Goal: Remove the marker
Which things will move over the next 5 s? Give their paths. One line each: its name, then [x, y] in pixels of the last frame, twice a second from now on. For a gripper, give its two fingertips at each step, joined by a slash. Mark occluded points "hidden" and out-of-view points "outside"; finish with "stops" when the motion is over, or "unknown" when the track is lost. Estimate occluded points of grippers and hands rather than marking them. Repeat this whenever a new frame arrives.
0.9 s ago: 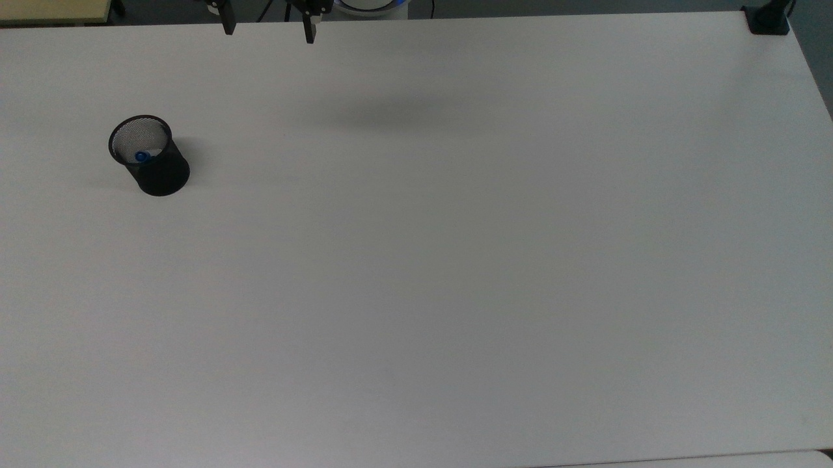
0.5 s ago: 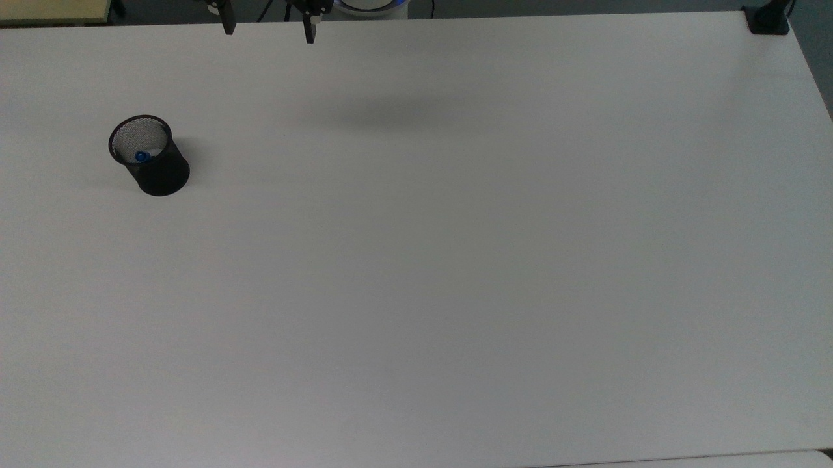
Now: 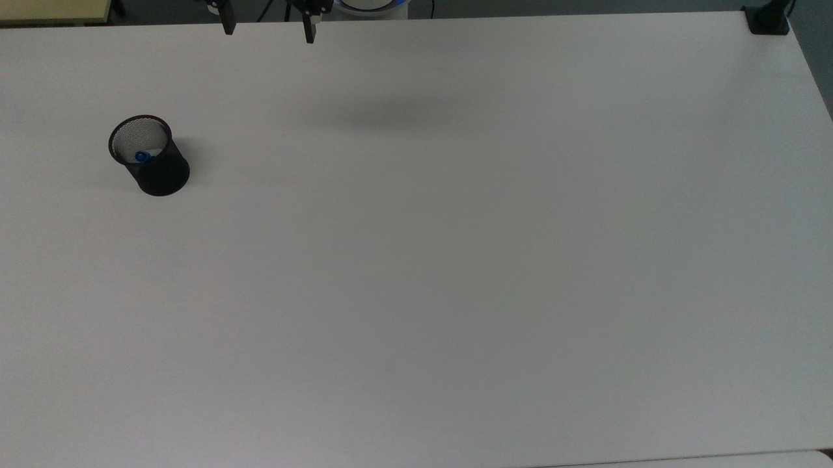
blue and white marker: [155, 161] [155, 161] [155, 161] [155, 161] [155, 161] [155, 161] [160, 159] [135, 128] [176, 92] [260, 97] [340, 142]
gripper: [234, 33]/[308, 41] [191, 28]/[265, 35] [123, 40]/[199, 41] [107, 105]/[176, 110] [109, 146]/[174, 150] [126, 160]/[172, 163] [143, 164]/[156, 165] [122, 150]/[135, 152] [122, 65]/[138, 66] [255, 113]/[269, 113] [330, 164]/[342, 164]

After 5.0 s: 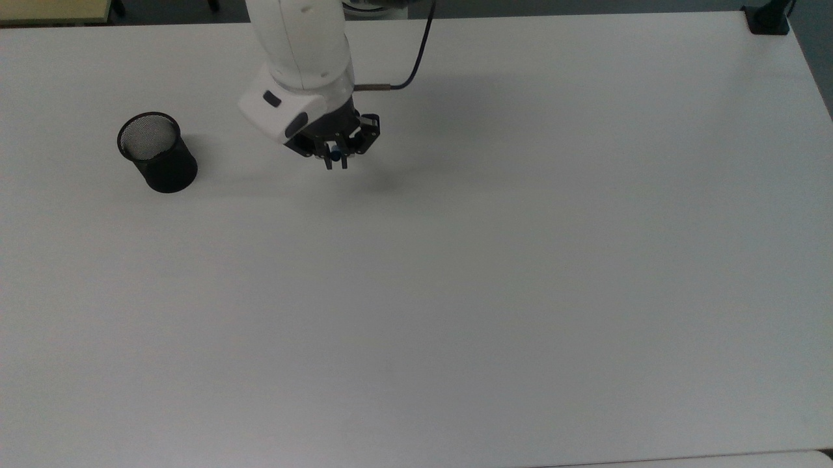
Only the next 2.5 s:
blue and white marker: [341, 143] [362, 167] [367, 187] [360, 189] stops
gripper: [331, 165]/[343, 165] [359, 202]/[370, 202] [352, 213]/[379, 215] [332, 201]/[392, 208] [300, 79]/[367, 87] outside

